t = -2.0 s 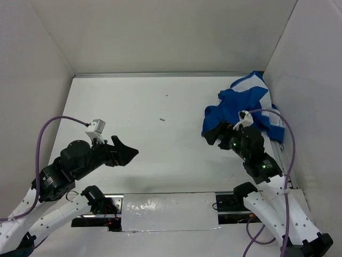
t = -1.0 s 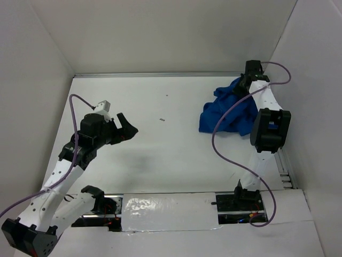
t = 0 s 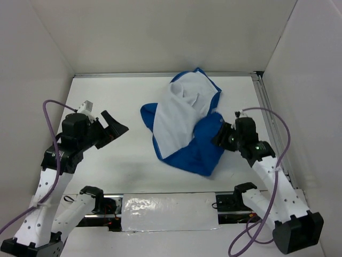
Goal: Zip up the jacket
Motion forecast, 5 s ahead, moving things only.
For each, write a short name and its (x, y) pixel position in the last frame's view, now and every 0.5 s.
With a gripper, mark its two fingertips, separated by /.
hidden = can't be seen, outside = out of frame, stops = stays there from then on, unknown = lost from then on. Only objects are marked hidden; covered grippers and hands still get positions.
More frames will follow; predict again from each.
blue jacket with white lining: (186, 125) (190, 127) (190, 127) (191, 127) (182, 142) (168, 154) (169, 155) (169, 155) (169, 155) (169, 156) (162, 149)
robot's left gripper: (114, 136)/(128, 127) (134, 108)/(149, 103) (144, 110)/(158, 105) (157, 113)/(157, 113) (123, 127)/(123, 126) (111, 140)/(124, 127) (122, 103)/(137, 95) (135, 97)/(150, 95) (132, 98)/(146, 96) (139, 99)/(139, 99) (102, 86)/(102, 86)
robot's right gripper: (211, 138)/(220, 142) (221, 115)/(238, 124) (198, 114)/(214, 117) (199, 119)/(199, 119) (212, 135)/(212, 135) (182, 158)/(190, 155) (183, 138)/(199, 136) (196, 119)/(212, 123) (191, 121)/(207, 126) (205, 128)/(205, 128) (225, 106)/(225, 106)

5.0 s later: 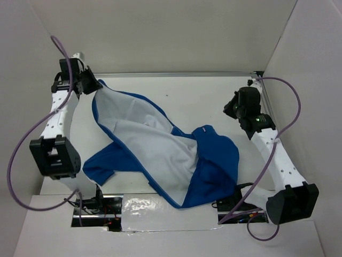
blue jacket with white lining: (162, 149) (162, 150) (160, 147) (155, 137) (155, 136) (161, 142) (161, 147) (158, 150) (158, 150) (158, 148) (165, 138)
robot's left gripper: (102, 86)/(102, 86) (99, 88)/(99, 88) (97, 101)/(97, 101) (95, 66)/(95, 66) (103, 93)/(103, 93) (144, 158)/(144, 158) (151, 191)/(162, 191) (149, 130)/(164, 128) (142, 106)/(156, 104) (153, 110)/(153, 110) (158, 86)/(159, 86)
robot's right gripper: (225, 106)/(225, 106) (185, 114)/(198, 115) (196, 136)/(199, 137) (209, 82)/(209, 82) (223, 99)/(223, 99) (210, 135)/(210, 135) (206, 135)/(207, 135) (195, 129)/(212, 129) (185, 119)/(201, 114) (192, 113)/(193, 113) (202, 89)/(202, 89)

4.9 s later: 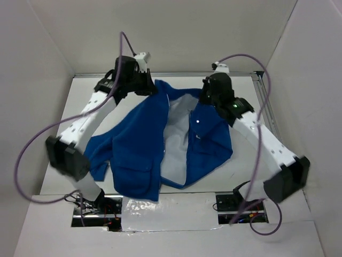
blue jacket with white lining: (162, 140) (189, 123) (195, 127) (180, 132) stops
robot's left gripper: (157, 90)/(157, 90) (146, 88)/(146, 89) (149, 66)/(149, 66) (148, 83)/(163, 79) (143, 102)/(160, 98) (141, 167)/(158, 165) (142, 166)/(158, 163) (141, 165)/(157, 162) (140, 165)/(156, 162) (144, 168)/(161, 166) (148, 170)/(165, 168)
robot's right gripper: (200, 93)/(200, 93) (235, 78)/(235, 78) (227, 47)/(227, 47) (184, 73)/(191, 76) (189, 101)/(204, 103) (180, 167)/(195, 166) (181, 173)/(197, 174) (184, 175)/(197, 175) (186, 175)/(193, 175) (191, 173)/(191, 173) (193, 170)/(193, 170)

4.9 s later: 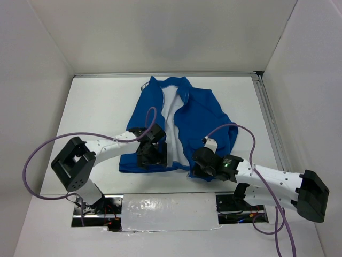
robot's left gripper: (147, 169)/(165, 167) (148, 169)/(163, 166) (154, 168)/(160, 166) (156, 160)/(158, 159) (161, 150)/(162, 150) (164, 150)/(165, 150) (166, 147)/(167, 147) stops
robot's right gripper: (193, 170)/(193, 170) (194, 171)/(194, 171) (194, 171)/(194, 171) (193, 169)/(193, 169) (179, 155)/(179, 155) (173, 147)/(173, 147) (173, 149)/(173, 149) (175, 151)/(175, 151) (175, 151)/(175, 151) (174, 151)/(174, 151) (175, 148)/(175, 148)

